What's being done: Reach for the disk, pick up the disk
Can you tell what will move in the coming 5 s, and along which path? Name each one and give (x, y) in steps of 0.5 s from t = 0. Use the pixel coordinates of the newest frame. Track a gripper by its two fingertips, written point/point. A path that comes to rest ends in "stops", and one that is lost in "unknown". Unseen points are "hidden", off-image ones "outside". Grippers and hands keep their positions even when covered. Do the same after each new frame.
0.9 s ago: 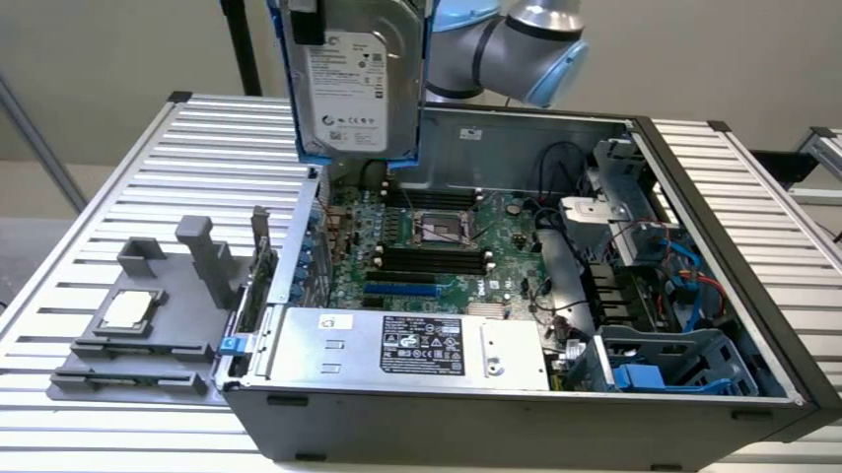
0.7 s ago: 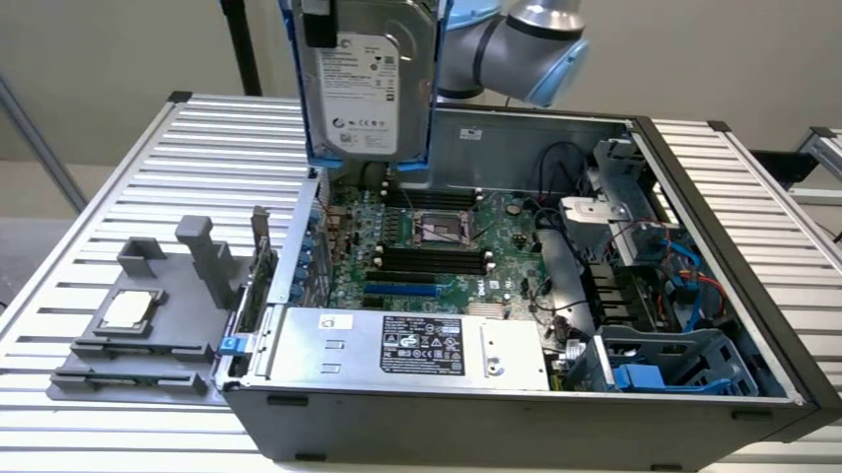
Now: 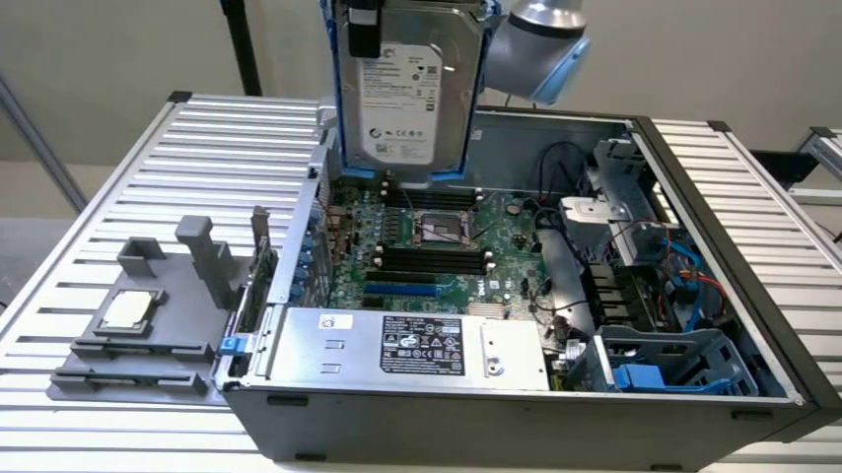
hard drive in blue caddy: (407, 87) (435, 96) (464, 105) (493, 115) (522, 125) (554, 135) (585, 146) (616, 156) (650, 167) (684, 179) (716, 191)
robot gripper: (366, 58)/(367, 46) (395, 66)/(395, 53) (424, 75)/(423, 62) (454, 85)/(452, 72) (484, 95)/(482, 81) (517, 106)/(514, 93) (551, 118)/(547, 104) (584, 129)/(579, 115) (619, 143)/(613, 128) (655, 156)/(647, 141) (692, 171)/(683, 155)

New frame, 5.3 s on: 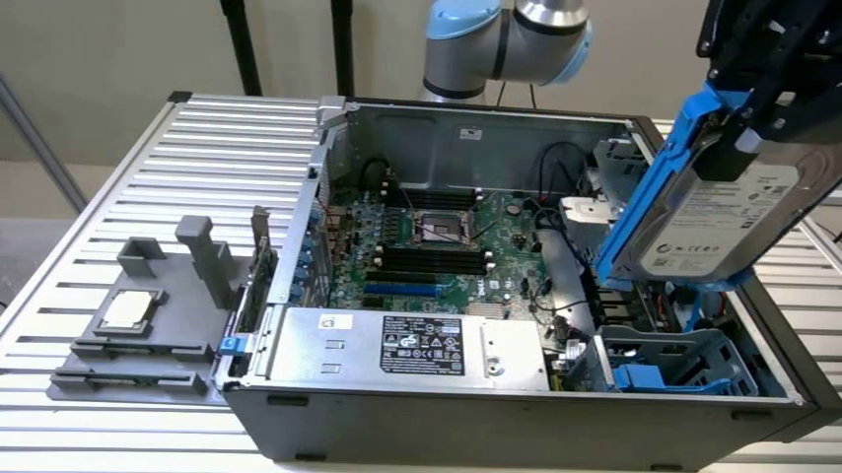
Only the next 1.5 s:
hard drive in blue caddy: (735, 198) (758, 211) (781, 223) (795, 230)
robot gripper: (714, 180)/(704, 164) (741, 195)/(730, 178) (767, 209)/(755, 193) (783, 218)/(771, 201)

